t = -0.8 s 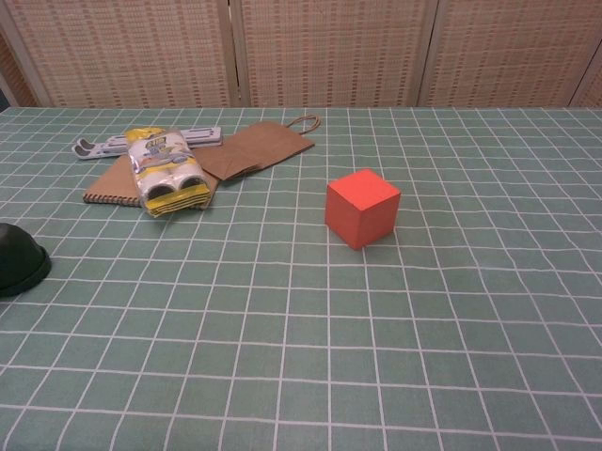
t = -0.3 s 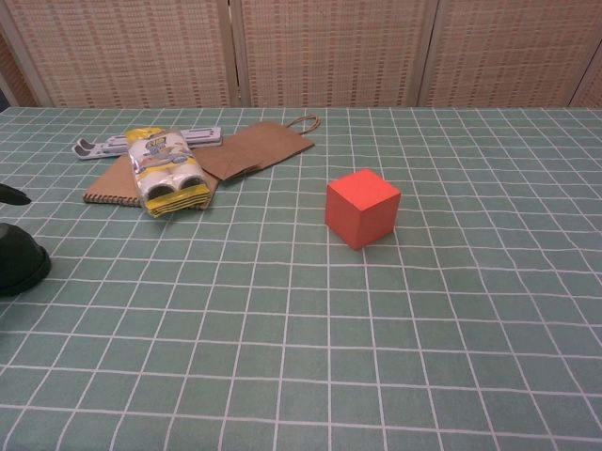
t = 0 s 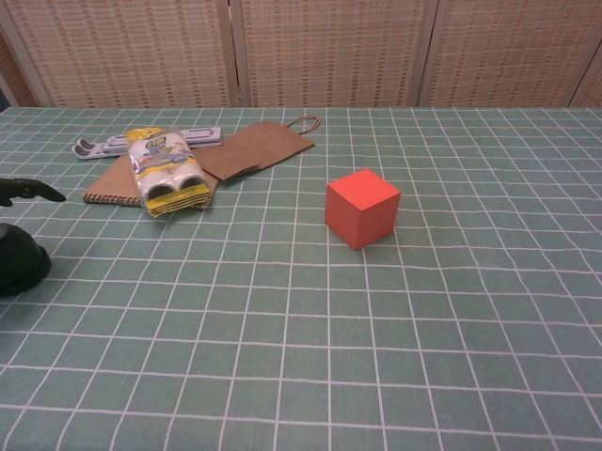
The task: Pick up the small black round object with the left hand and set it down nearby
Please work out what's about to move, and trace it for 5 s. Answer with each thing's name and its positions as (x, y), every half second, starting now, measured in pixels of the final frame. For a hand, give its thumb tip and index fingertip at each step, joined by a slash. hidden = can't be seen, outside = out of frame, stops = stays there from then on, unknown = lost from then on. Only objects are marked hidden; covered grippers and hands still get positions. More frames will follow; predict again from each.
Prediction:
black dice cup: (8, 256) (8, 256) (8, 256) (5, 258) (1, 258) (21, 241) (50, 191) (40, 178) (25, 223) hidden (36, 245)
black round tray: (13, 271) (13, 271) (13, 271) (10, 271) (7, 270) (33, 251) (73, 197) (64, 183) (25, 234) (16, 243) (45, 258)
left robot hand: (0, 249)/(65, 199) (0, 262)/(63, 215) (0, 275)/(60, 230) (0, 281)/(50, 245) (0, 278)/(39, 252) (20, 263)/(61, 229) (49, 210)/(88, 169) (37, 193)/(77, 156) (11, 253)/(43, 214) (8, 264)/(30, 225) (25, 272)/(75, 234)

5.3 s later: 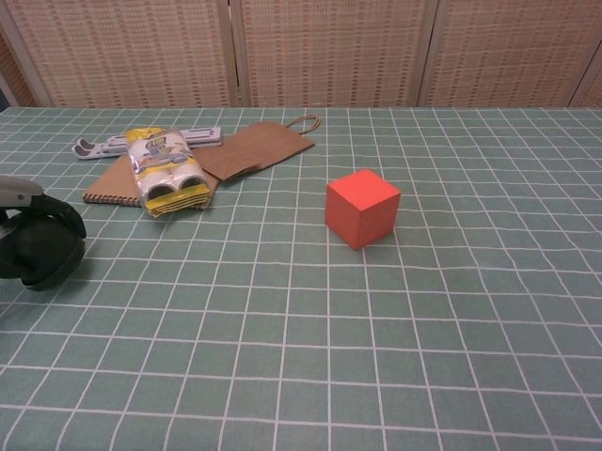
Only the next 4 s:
black dice cup: (42, 248) (35, 252) (33, 251) (37, 248) (38, 248) (36, 249) (38, 241) (24, 214) (0, 218)
left robot hand: (33, 273)/(84, 237) (24, 278)/(81, 233) (22, 279)/(85, 228) (28, 273)/(96, 220) (15, 263)/(85, 210) (12, 265)/(67, 227) (14, 255)/(67, 218) (5, 223)/(46, 189) (0, 227)/(7, 194)

